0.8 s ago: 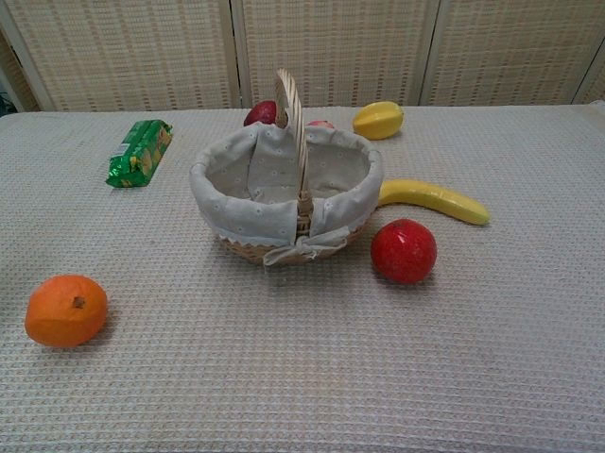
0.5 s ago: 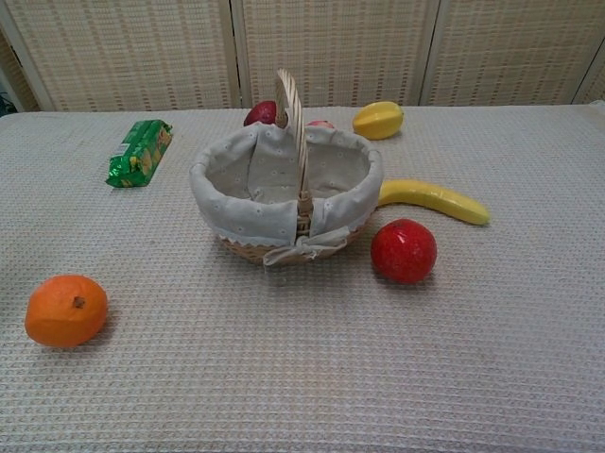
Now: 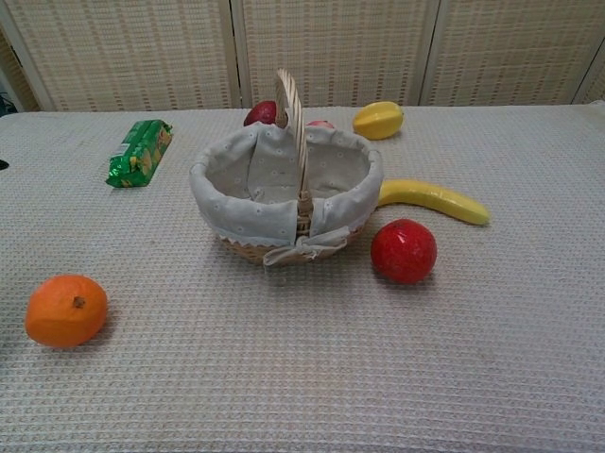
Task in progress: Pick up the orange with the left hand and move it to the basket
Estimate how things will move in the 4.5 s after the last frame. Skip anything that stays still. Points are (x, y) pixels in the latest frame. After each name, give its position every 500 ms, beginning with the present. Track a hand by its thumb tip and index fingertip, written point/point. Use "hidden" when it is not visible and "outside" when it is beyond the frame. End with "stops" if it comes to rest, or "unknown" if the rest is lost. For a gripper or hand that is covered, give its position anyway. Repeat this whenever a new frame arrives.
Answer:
orange: (66, 310) (66, 310) (66, 310) (66, 310) (63, 295) (74, 153) (166, 108) (206, 126) (222, 148) (213, 154)
left robot hand: (0, 269)/(9, 165) (47, 302)/(90, 202) (86, 325)/(137, 232) (97, 338)/(139, 252) (95, 324)/(126, 263) (114, 187)/(139, 138) (199, 143)/(218, 98) (234, 159)/(258, 95) (248, 179)/(275, 97) (237, 186)/(266, 106)

